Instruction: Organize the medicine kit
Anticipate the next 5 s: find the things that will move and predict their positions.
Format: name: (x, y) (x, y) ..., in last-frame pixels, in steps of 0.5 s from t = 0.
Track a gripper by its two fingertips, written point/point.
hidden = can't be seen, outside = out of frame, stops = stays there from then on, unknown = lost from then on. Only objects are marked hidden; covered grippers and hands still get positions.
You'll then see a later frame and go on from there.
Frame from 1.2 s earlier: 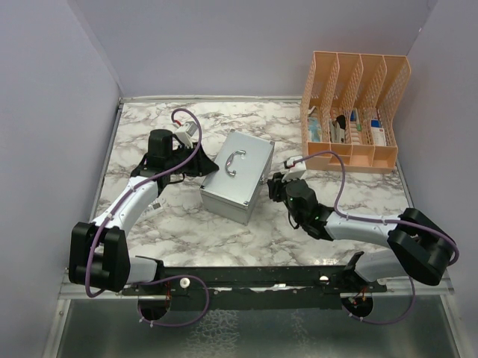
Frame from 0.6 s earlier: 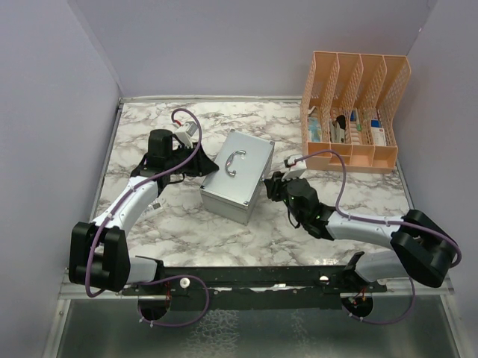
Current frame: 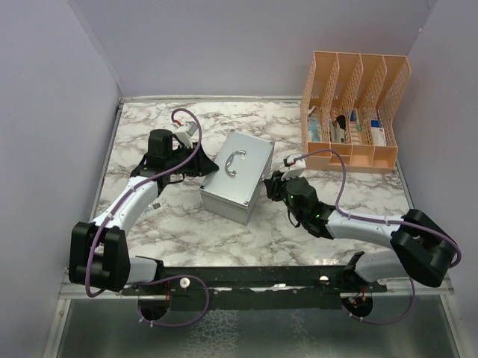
silver metal medicine case: (237, 177) (237, 177) (237, 177) (237, 177) (237, 177) (237, 177) (237, 177) (238, 173) (240, 169) stops
robot's left gripper: (213, 168)/(217, 168) (212, 168)/(217, 168) (212, 168)/(217, 168) (211, 167)/(218, 168) (212, 167)/(218, 168) (212, 167)/(218, 168) (212, 167)/(218, 168) (217, 161)/(222, 161) (221, 149)/(227, 149) (181, 137)/(206, 136) (149, 160)/(178, 160)
robot's right gripper: (264, 180)/(270, 179) (263, 177)/(270, 176) (262, 174)/(269, 173) (287, 178)/(295, 179) (281, 193)/(282, 193) (267, 188)/(267, 188) (262, 181)/(263, 181) (260, 185)/(263, 185) (247, 197)/(255, 198) (268, 181)/(282, 181) (315, 169)/(335, 169)

